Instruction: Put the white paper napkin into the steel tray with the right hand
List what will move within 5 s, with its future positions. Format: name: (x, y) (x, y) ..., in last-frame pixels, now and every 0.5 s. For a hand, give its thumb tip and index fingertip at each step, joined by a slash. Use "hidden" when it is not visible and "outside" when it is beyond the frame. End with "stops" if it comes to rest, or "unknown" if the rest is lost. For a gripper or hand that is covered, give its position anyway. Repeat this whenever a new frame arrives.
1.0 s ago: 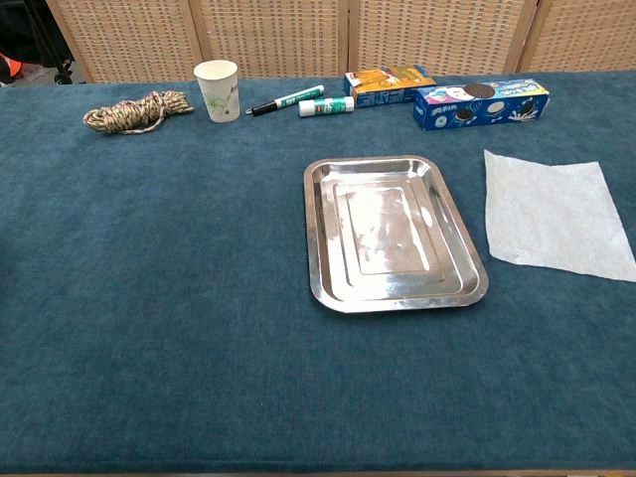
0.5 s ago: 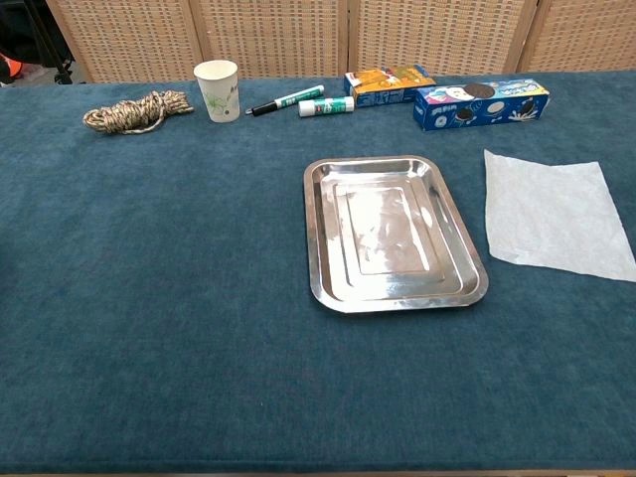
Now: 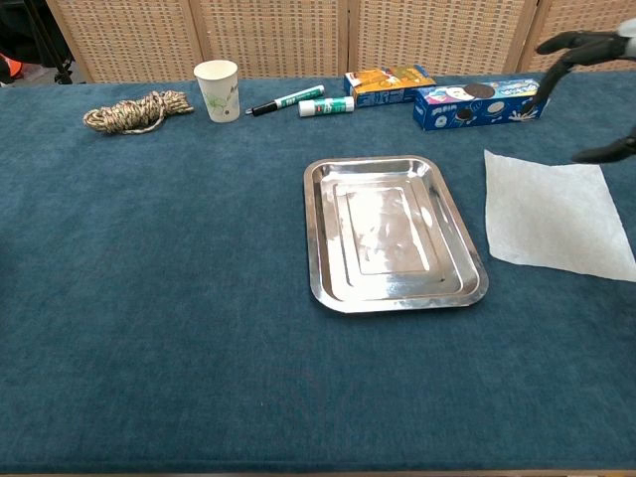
white paper napkin: (555, 215) (555, 215) (555, 215) (555, 215) (555, 215) (555, 215) (555, 214) (551, 212) (535, 200) (476, 180) (395, 184)
five-fingered robot hand: (573, 158)/(522, 112) (466, 141)/(442, 104) (452, 148)/(429, 122) (469, 154)/(441, 132) (487, 162)/(460, 143) (499, 168)/(478, 153) (500, 168)/(493, 161) (499, 164)/(498, 159) (492, 140)/(493, 135) (445, 99)/(446, 95) (367, 102)/(367, 96)

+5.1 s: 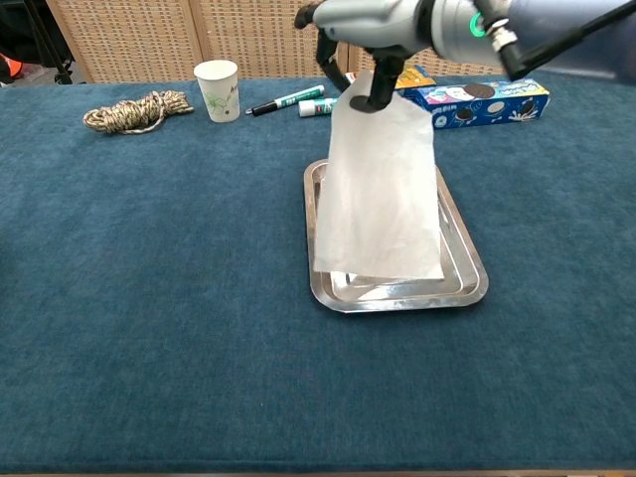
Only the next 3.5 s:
white paper napkin: (379, 185) (364, 214) (376, 225) (386, 231) stops
five-fingered robot hand: (352, 102)/(351, 96) (329, 143)/(328, 137) (333, 165)/(332, 158) (331, 179)/(325, 171) (324, 181)/(303, 158) (313, 177)/(268, 121) (387, 162)/(326, 97) (594, 131)/(555, 49)

